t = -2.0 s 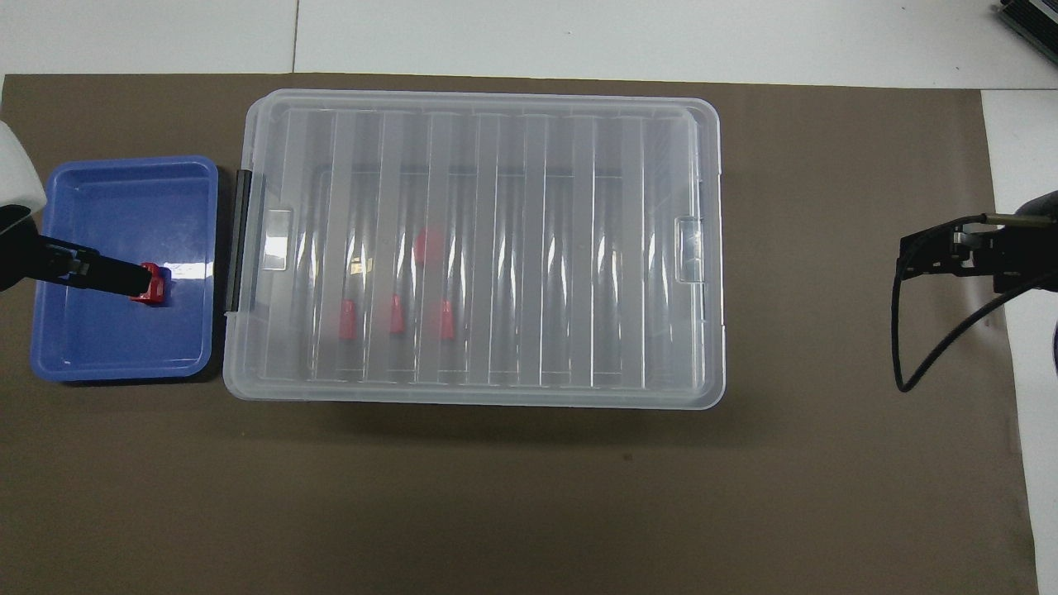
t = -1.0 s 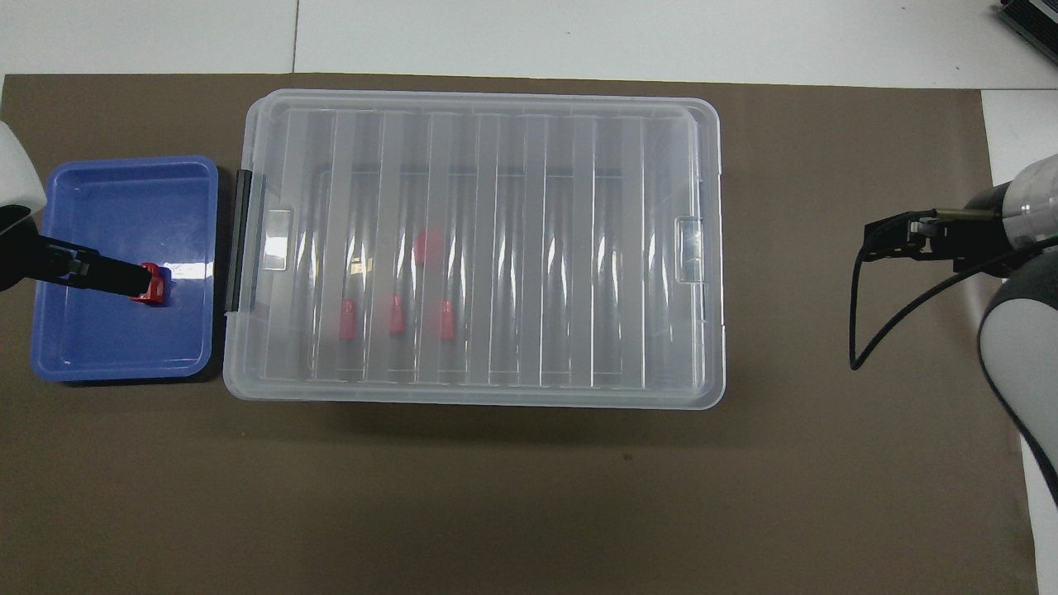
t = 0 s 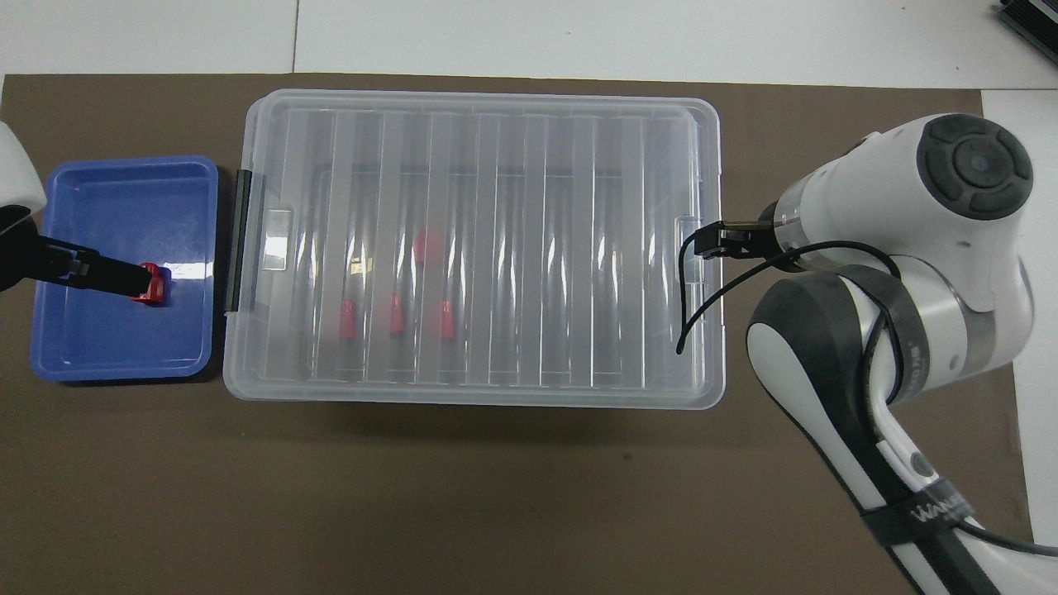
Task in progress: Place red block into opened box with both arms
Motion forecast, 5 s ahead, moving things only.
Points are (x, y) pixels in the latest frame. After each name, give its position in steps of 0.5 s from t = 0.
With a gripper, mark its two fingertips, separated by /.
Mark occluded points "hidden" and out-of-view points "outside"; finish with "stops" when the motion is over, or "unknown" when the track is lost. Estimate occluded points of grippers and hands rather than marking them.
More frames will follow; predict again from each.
clear ribbed plastic lid: (481, 246) (481, 246) (481, 246) (497, 246) (562, 248) (616, 248) (658, 250) stops
robot's left gripper: (138, 278)/(49, 257) (138, 278)/(49, 257) (138, 278)/(49, 257) (138, 278)/(49, 257) (136, 280)/(47, 259) (82, 287)/outside (71, 269)/outside (129, 249)/(59, 259) (135, 276)/(72, 291) (166, 273)/(107, 284) (162, 280)/(100, 282)
robot's right gripper: (781, 254)/(710, 250) (771, 259)/(702, 255) (772, 261)/(703, 259) (793, 255)/(724, 261) (854, 249)/(786, 265) (909, 242)/(844, 268) (949, 237)/(886, 269) (966, 237)/(905, 271) (967, 235)/(902, 265) (953, 239)/(880, 251) (948, 250)/(876, 257)

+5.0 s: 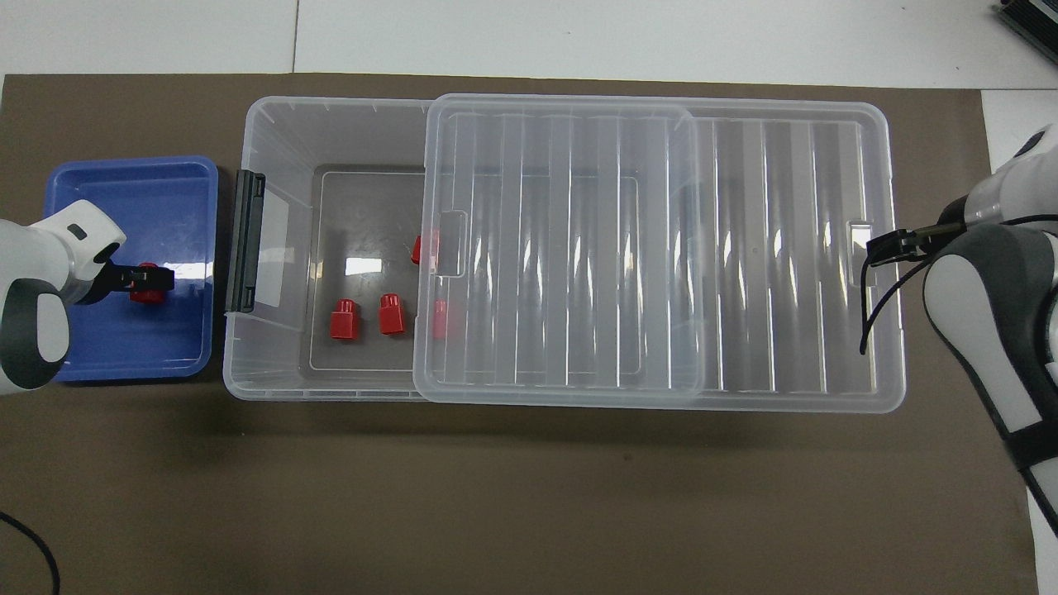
clear ribbed plastic lid: (658, 250) (676, 251) stops
small red block: (147, 284) (147, 284) (138, 282) (119, 267) (153, 248) (258, 241) (317, 230) (360, 242) (374, 242) stops
robot's left gripper: (162, 280)/(100, 282) (166, 285)/(114, 286) (155, 287)/(133, 287) (112, 270)/(86, 270) (163, 239)/(136, 244) (285, 235)/(260, 246) (337, 210)/(314, 222) (366, 243)/(345, 249) (381, 240)/(360, 245) stops
robot's right gripper: (948, 250)/(876, 257) (973, 251)/(901, 261) (979, 248)/(906, 259) (984, 262)/(905, 261) (1011, 258)/(924, 248) (1031, 258)/(939, 246) (1015, 266)/(925, 253) (988, 267)/(899, 257) stops

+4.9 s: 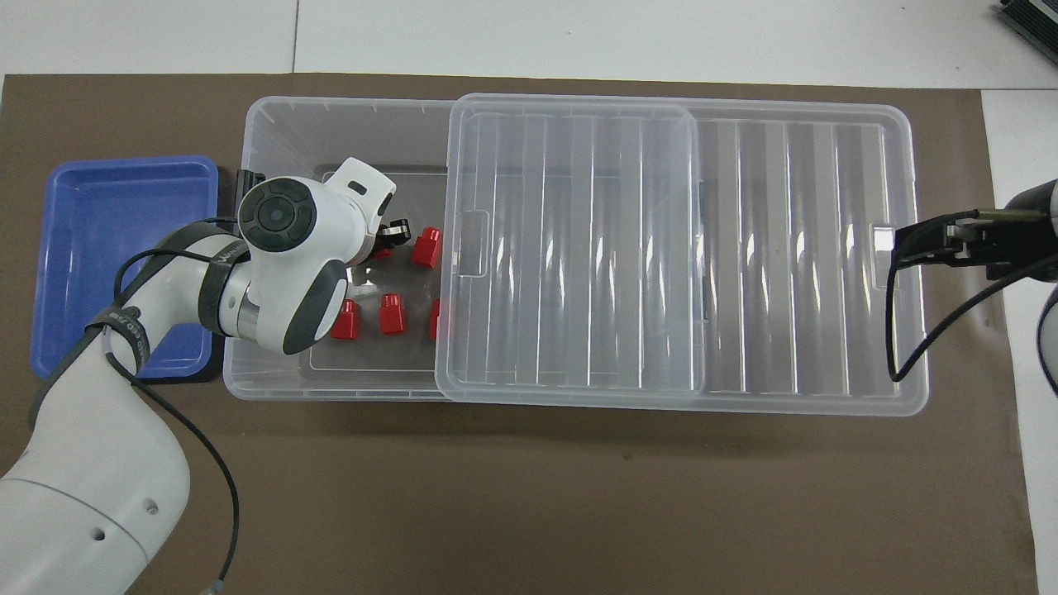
clear ribbed plastic lid: (681, 251) (681, 251) (681, 251) (681, 251) (677, 251) (665, 250) (617, 248) (557, 248) (514, 247) (494, 246) (490, 246)
robot's left gripper: (386, 238)/(366, 243) (400, 238)/(346, 251) (395, 235)/(339, 248) (368, 235)/(303, 253) (271, 258)/(187, 274) (129, 264)/(38, 277) (130, 265)/(39, 277) (114, 265)/(23, 280) (85, 287)/outside stops
robot's right gripper: (988, 269)/(899, 259) (965, 261)/(909, 255) (964, 234)/(963, 234) (952, 220)/(951, 220) (930, 225)/(930, 225) (911, 223)/(911, 222) (857, 220)/(856, 220) (798, 231)/(797, 231) (751, 240)/(751, 240) (737, 243)/(736, 243) (734, 244)/(733, 244)

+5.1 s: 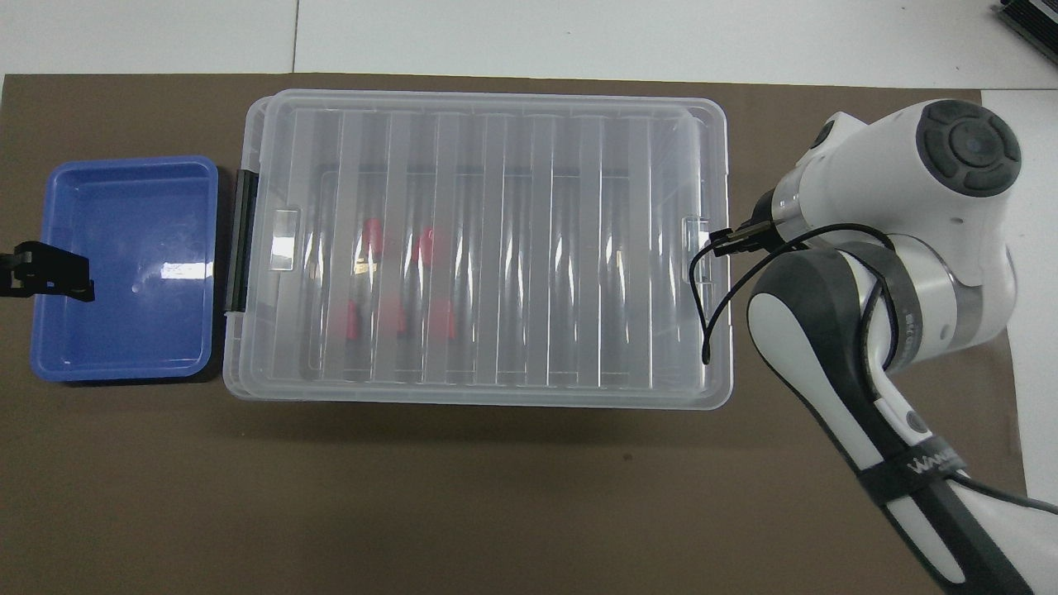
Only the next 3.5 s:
robot's right gripper: (734, 244)/(733, 244) (728, 245)/(728, 245) (762, 244)/(762, 244) (876, 243)/(829, 236) (985, 259)/(899, 241) (1002, 276)/(913, 257) (999, 285)/(908, 268) (990, 283)/(897, 270)

